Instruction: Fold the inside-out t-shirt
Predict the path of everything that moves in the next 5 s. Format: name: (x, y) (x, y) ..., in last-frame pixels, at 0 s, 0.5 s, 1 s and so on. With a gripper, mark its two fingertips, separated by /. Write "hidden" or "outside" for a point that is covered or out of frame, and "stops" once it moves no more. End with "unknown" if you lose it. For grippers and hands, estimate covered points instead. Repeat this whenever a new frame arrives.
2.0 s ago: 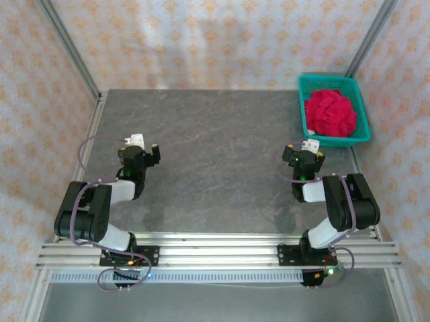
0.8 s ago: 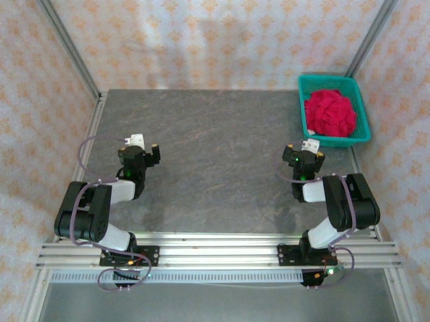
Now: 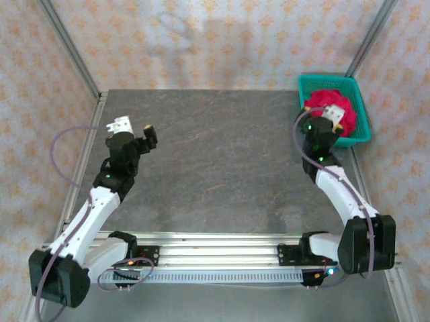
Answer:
red t-shirt: (330, 113) (330, 113) (330, 113) (329, 113) (328, 100) (311, 89) (238, 118) (220, 129) stops
robot's left gripper: (120, 134)/(147, 128) (117, 157)/(142, 147) (121, 154)/(144, 141) (117, 151)/(140, 137) (124, 149)/(145, 135) (138, 150)/(157, 137) (146, 149)/(164, 139) (165, 162)/(179, 157) (205, 152)/(212, 150) (206, 149)/(220, 146) (214, 147)/(214, 147)
robot's right gripper: (310, 111)/(334, 124) (315, 112)/(330, 126) (320, 112)/(330, 126) (326, 123)/(327, 123) (337, 83)/(338, 83) (321, 39)/(321, 40) (253, 63)/(253, 64) (228, 86)/(240, 94) (257, 146)/(268, 154) (250, 154)/(260, 162) (238, 160)/(248, 168)

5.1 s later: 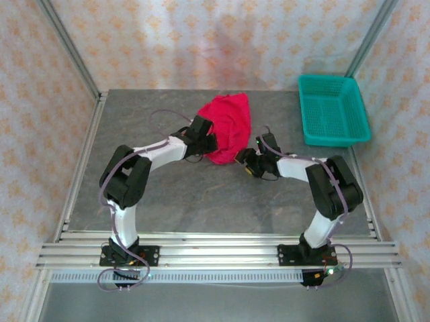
red t-shirt: (221, 129) (217, 125) (213, 138) (211, 158) (204, 169) (202, 167) (201, 160) (204, 152) (207, 145) (209, 140) (208, 138)
robot's left gripper: (213, 145)/(214, 145) (188, 122)/(189, 122) (145, 95)/(146, 94) (155, 98)/(155, 98) (137, 144)/(151, 139) (157, 177)/(169, 172) (153, 163)/(163, 158) (156, 164)/(170, 159) (203, 187)/(215, 184) (205, 191)/(217, 190) (211, 193)/(212, 192)
robot's right gripper: (237, 160)/(245, 168) (231, 142)/(231, 142) (266, 101)/(267, 101) (244, 101)/(246, 102) (241, 137)/(256, 142) (248, 187)/(260, 189) (258, 115)/(259, 115) (257, 132)/(272, 135) (262, 145)/(277, 149) (263, 142)/(277, 146) (264, 141)/(278, 146)

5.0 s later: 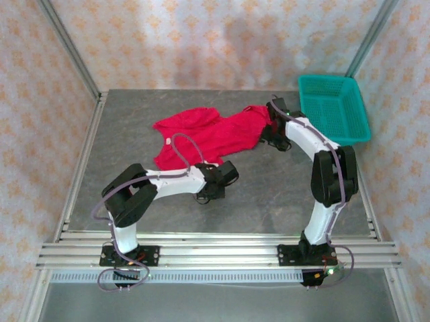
red t-shirt: (208, 138) (202, 130) (203, 141) (205, 152) (205, 154) (205, 154) (207, 144) (212, 128) (216, 153) (217, 152) (219, 151)
robot's left gripper: (211, 192)/(212, 192) (157, 153)/(158, 152) (127, 125)/(128, 125) (124, 137)/(125, 137) (129, 143)/(130, 143) (131, 146)/(132, 146) (130, 142)/(131, 142) (113, 96)/(113, 95) (137, 152)/(137, 151) (137, 148)/(138, 148) (139, 145)/(139, 145)
robot's right gripper: (265, 141)/(278, 146) (256, 131)/(264, 135) (274, 116)/(274, 117) (282, 143)/(291, 146) (254, 166)/(266, 170) (246, 169)/(256, 174) (251, 162)/(251, 162) (273, 105)/(273, 105) (256, 171)/(257, 171) (251, 164)/(259, 168) (255, 164)/(263, 168)

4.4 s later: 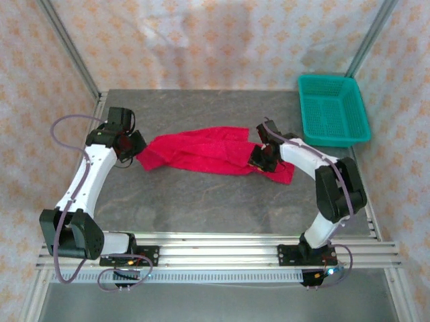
red t-shirt: (217, 152) (219, 151) (221, 150) (223, 149) (195, 101) (184, 146) (197, 172) (198, 166) (198, 162) (198, 158) (200, 161)
robot's left gripper: (137, 148)/(137, 148) (138, 146)/(138, 145) (139, 144)/(139, 144) (129, 122)/(130, 122) (72, 69)/(72, 68) (4, 79)/(4, 79) (148, 80)/(153, 78) (138, 118)/(160, 110) (147, 169)/(168, 160) (168, 128)/(187, 122) (158, 134)/(180, 127)
robot's right gripper: (252, 164)/(258, 167) (255, 164)/(263, 168) (258, 167)/(258, 167) (266, 124)/(267, 125) (311, 67)/(311, 68) (338, 76)/(339, 76) (276, 116)/(281, 119) (262, 123)/(275, 130) (248, 146)/(258, 150) (232, 184)/(242, 187) (228, 150)/(238, 152)

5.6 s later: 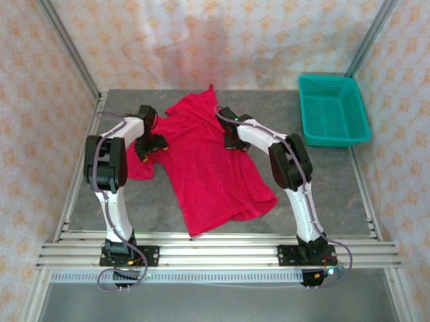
red t-shirt: (200, 161) (200, 164) (200, 166) (199, 166) (198, 165) (197, 165) (196, 162) (195, 156) (193, 151) (191, 147) (194, 148)
robot's left gripper: (147, 159)/(163, 150) (137, 147)/(150, 139) (148, 131)/(163, 124) (152, 145)/(166, 139) (134, 144)/(146, 137) (132, 141)/(146, 135) (171, 158)/(186, 153) (170, 128)/(184, 123) (159, 145)/(177, 139) (161, 181)/(177, 175) (160, 180)/(175, 174)
robot's right gripper: (238, 145)/(239, 145) (246, 163)/(256, 163) (232, 121)/(241, 121) (236, 121)/(236, 121) (257, 115)/(258, 115) (267, 133)/(280, 137) (237, 181)/(248, 181) (236, 151)/(245, 152) (227, 169)/(236, 168) (240, 181)/(243, 181) (258, 175)/(258, 175)

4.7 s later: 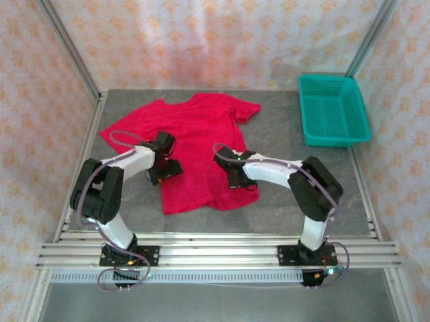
red t-shirt: (190, 145) (197, 151) (203, 156) (203, 156) (203, 156) (202, 155) (201, 154) (202, 154) (204, 148) (204, 143) (203, 139)
robot's left gripper: (162, 180)/(177, 174) (159, 181)/(174, 175) (159, 173)/(175, 166) (160, 175)/(177, 168) (161, 176)/(177, 170) (173, 172)/(191, 171) (217, 180)/(235, 197) (228, 174)/(244, 190) (200, 156)/(210, 162) (186, 159)/(187, 159) (220, 139)/(221, 139)
robot's right gripper: (243, 181)/(243, 181) (278, 182)/(279, 183) (270, 188)/(280, 193) (265, 200)/(273, 206) (266, 199)/(271, 202) (268, 187)/(268, 188) (269, 168)/(269, 168) (272, 165)/(272, 165) (289, 161)/(289, 162) (291, 159)/(291, 160) (281, 123)/(288, 130)

